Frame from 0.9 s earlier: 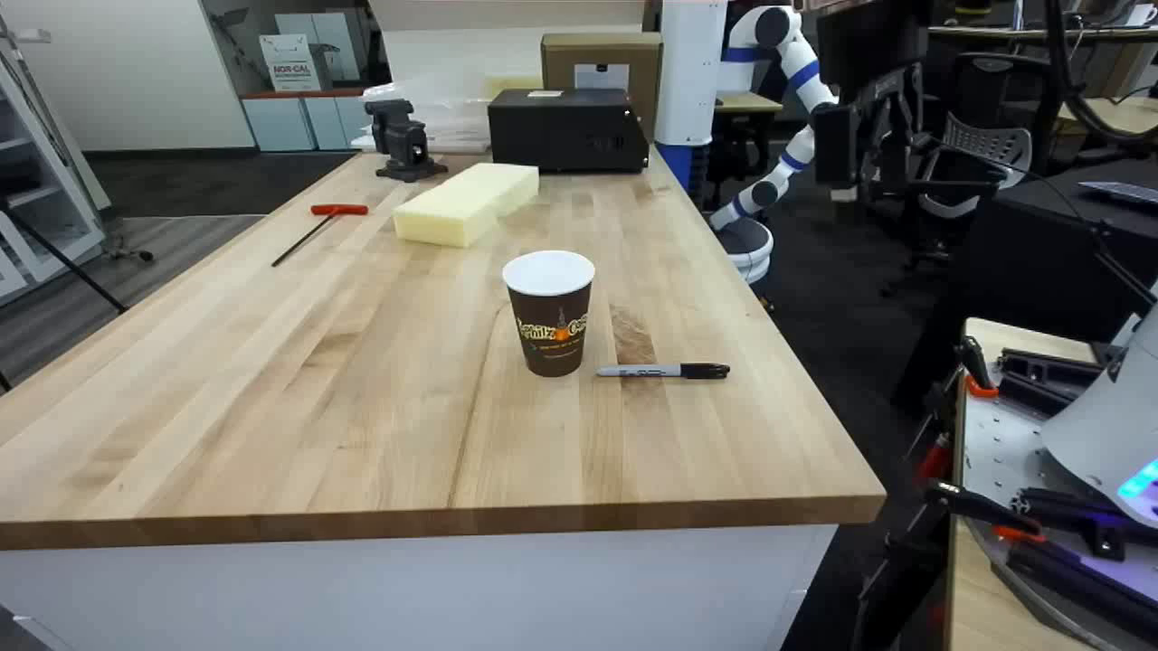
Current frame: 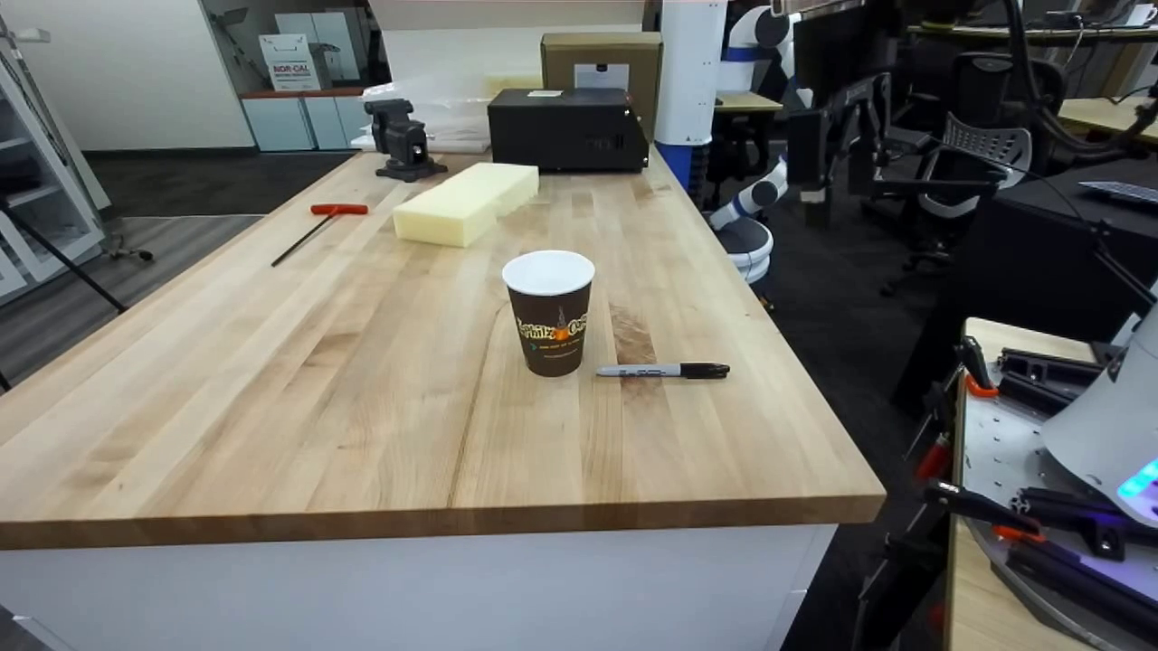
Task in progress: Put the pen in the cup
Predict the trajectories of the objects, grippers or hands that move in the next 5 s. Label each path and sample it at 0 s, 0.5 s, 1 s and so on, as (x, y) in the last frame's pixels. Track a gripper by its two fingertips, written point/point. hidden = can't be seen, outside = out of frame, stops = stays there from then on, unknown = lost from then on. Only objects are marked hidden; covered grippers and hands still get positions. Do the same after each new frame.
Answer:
gray marker pen with black cap: (662, 371) (662, 371) (662, 371) (662, 371) (662, 371) (666, 379) (682, 413) (699, 415) (682, 357) (661, 310) (661, 273)
gripper: (858, 193)/(820, 224) (772, 234)/(743, 261) (744, 289)/(724, 317) (719, 318)/(722, 347) (683, 327)/(701, 361) (694, 375)/(718, 409) (712, 408)/(723, 421) (766, 404)/(774, 414) (729, 338)/(735, 347) (704, 290)/(710, 297) (707, 255)/(712, 262)

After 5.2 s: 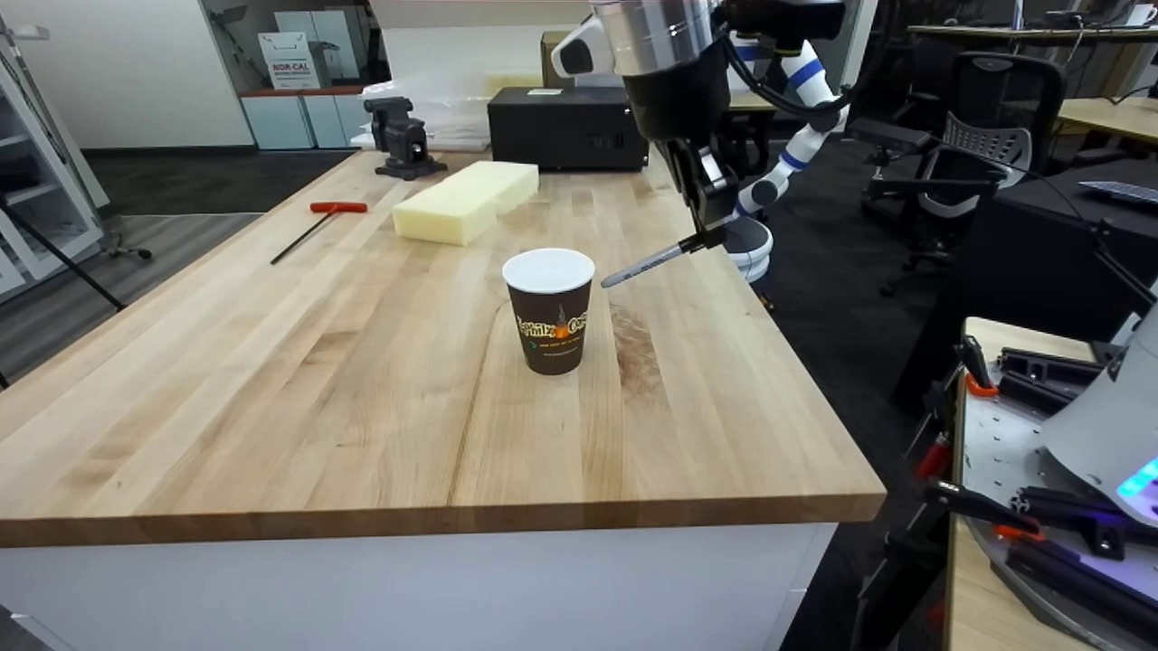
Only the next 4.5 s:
gray marker pen with black cap: (660, 257) (654, 230) (650, 213) (647, 197) (641, 197) (641, 220) (632, 241) (617, 244) (595, 271) (558, 306)
gripper: (707, 236)/(712, 243) (697, 207)/(702, 213) (690, 191)/(694, 198) (695, 172)/(700, 178) (691, 169)/(696, 175) (692, 197)/(697, 203) (679, 216)/(684, 222) (669, 218)/(674, 224) (639, 240)/(645, 249) (512, 216)/(514, 250)

